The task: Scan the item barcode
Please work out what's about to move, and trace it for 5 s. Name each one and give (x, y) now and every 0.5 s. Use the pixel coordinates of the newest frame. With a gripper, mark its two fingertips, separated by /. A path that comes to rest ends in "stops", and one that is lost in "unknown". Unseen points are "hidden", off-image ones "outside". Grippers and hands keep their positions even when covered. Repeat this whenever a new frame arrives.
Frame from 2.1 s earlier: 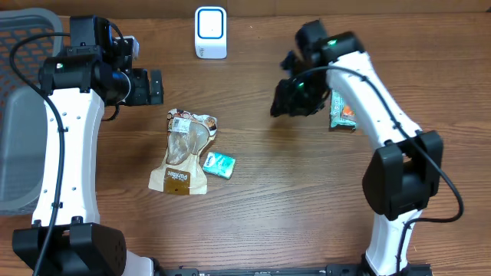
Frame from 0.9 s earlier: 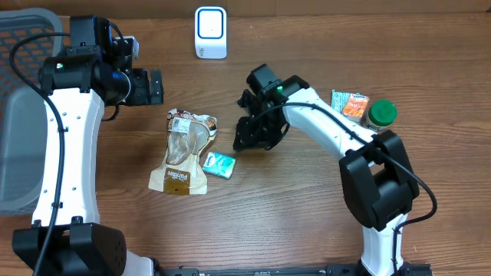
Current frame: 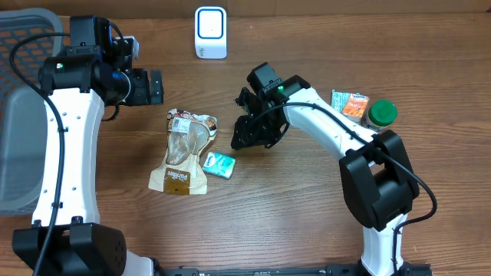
small teal tissue pack: (219, 165) (219, 165) (219, 166) (218, 166) (237, 146) (270, 124) (277, 134) stops
robot's right gripper: (235, 147)/(247, 145) (225, 152)/(237, 149) (226, 159)/(238, 157) (229, 165)/(230, 165) (248, 148)/(248, 148) (283, 130)/(283, 130) (283, 138)/(293, 142) (281, 137)/(299, 138) (279, 134)/(297, 133) (281, 140)/(293, 140) (285, 142)/(287, 142)

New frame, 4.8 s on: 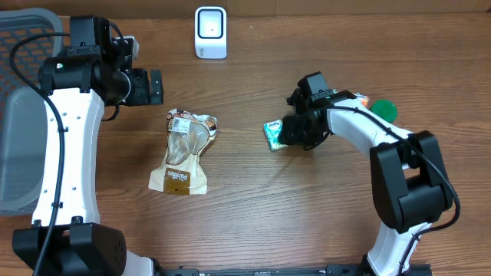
small teal tissue pack: (278, 134) (272, 141) (251, 122) (248, 116) (247, 112) (246, 107) (245, 104) (246, 110) (249, 119) (265, 49) hidden
robot's right gripper: (282, 141)/(290, 141) (282, 149)/(282, 149) (257, 129)/(257, 129) (256, 126)/(256, 126) (256, 122)/(256, 122) (254, 114)/(254, 114) (254, 114)/(254, 114) (253, 114)/(253, 114) (260, 133)/(260, 133) (286, 63)/(286, 63) outside

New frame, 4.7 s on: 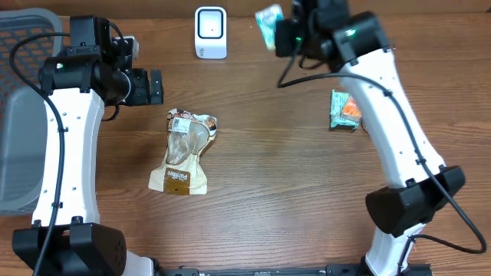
small teal tissue pack: (271, 26) hidden hidden (206, 25) hidden hidden hidden (355, 109) stops
robot's right gripper: (282, 32)/(282, 32) outside (222, 29)/(222, 29) (218, 27)/(218, 27) (230, 19)/(230, 19) (295, 51)/(295, 50) (350, 105)/(350, 105) (363, 108)/(369, 110) (344, 98)/(370, 106) (278, 101)/(301, 107) (219, 144)/(241, 146)

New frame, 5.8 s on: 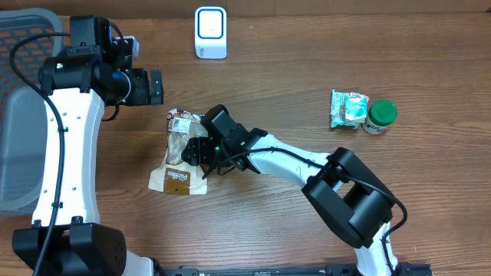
beige and brown snack pouch: (184, 152) (185, 152) (203, 151) (233, 147) (232, 149) (225, 152) (217, 155) (213, 156) (227, 143) (248, 113) (256, 104)
robot's right gripper: (187, 156)/(206, 156) (196, 153)/(200, 153) (211, 150)/(211, 150) (235, 142)/(249, 138) (240, 135)/(259, 134) (227, 146)/(243, 148) (219, 153)/(229, 155) (219, 155)/(219, 155) (231, 140)/(231, 140) (253, 114)/(253, 114) (259, 121)/(259, 121)

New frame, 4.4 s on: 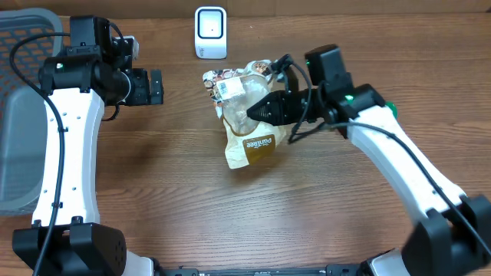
beige and brown snack pouch: (246, 113) (252, 115) (271, 62) (281, 18) (257, 13) (233, 7) (229, 9) (230, 11) (264, 46) (305, 88) (330, 128)
robot's right gripper: (251, 114)/(251, 114) (257, 118)/(257, 118) (281, 80)/(281, 80) (281, 4)/(281, 4) outside (234, 8)/(234, 8) (234, 14)/(234, 14) (235, 14)/(235, 14) (252, 18)/(252, 18) (310, 87)/(310, 87) (326, 129)/(326, 129)

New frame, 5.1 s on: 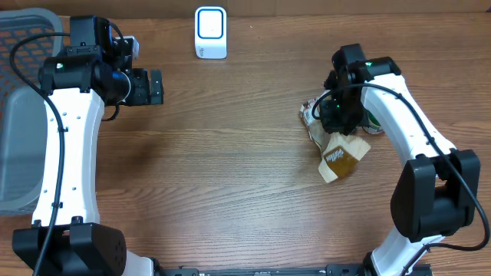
beige and brown snack pouch: (334, 136) (325, 140) stops
robot's right gripper: (330, 130)/(332, 130) (336, 133)/(351, 132) (341, 106)/(363, 106) (348, 111)/(396, 112) (360, 129)/(409, 126) (362, 105)/(413, 103) (349, 112)/(395, 108) (341, 148)/(382, 141) (333, 160)/(371, 152) stops

